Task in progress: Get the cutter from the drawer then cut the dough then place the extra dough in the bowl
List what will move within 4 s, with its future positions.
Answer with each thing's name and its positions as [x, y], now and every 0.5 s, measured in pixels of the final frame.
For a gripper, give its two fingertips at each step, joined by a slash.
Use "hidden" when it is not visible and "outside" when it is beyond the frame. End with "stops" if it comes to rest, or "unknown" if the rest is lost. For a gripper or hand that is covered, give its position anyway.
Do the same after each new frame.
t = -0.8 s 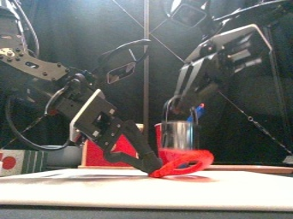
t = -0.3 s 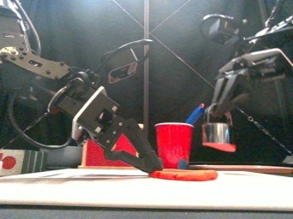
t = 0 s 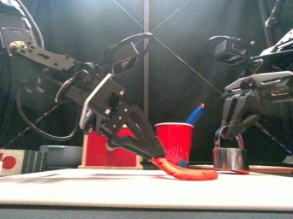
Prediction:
red dough ring: [184, 171] [182, 169] [183, 174] [182, 174] [181, 174] [164, 155] [127, 104] [87, 98] [67, 123]
robot's left gripper: [142, 142]/[151, 139] [142, 133]/[151, 128] [151, 132]/[158, 130] [150, 155]/[156, 156] [149, 161]/[152, 162] [141, 117]/[144, 114] [110, 68]/[114, 64] [68, 85]/[74, 82] [58, 116]/[65, 113]
robot's right gripper: [233, 133]/[225, 132] [224, 115]/[208, 116] [220, 105]/[206, 108] [222, 101]/[207, 105] [220, 103]/[205, 107] [217, 101]/[203, 105] [210, 96]/[197, 100] [208, 96]/[196, 101] [206, 95]/[194, 100]

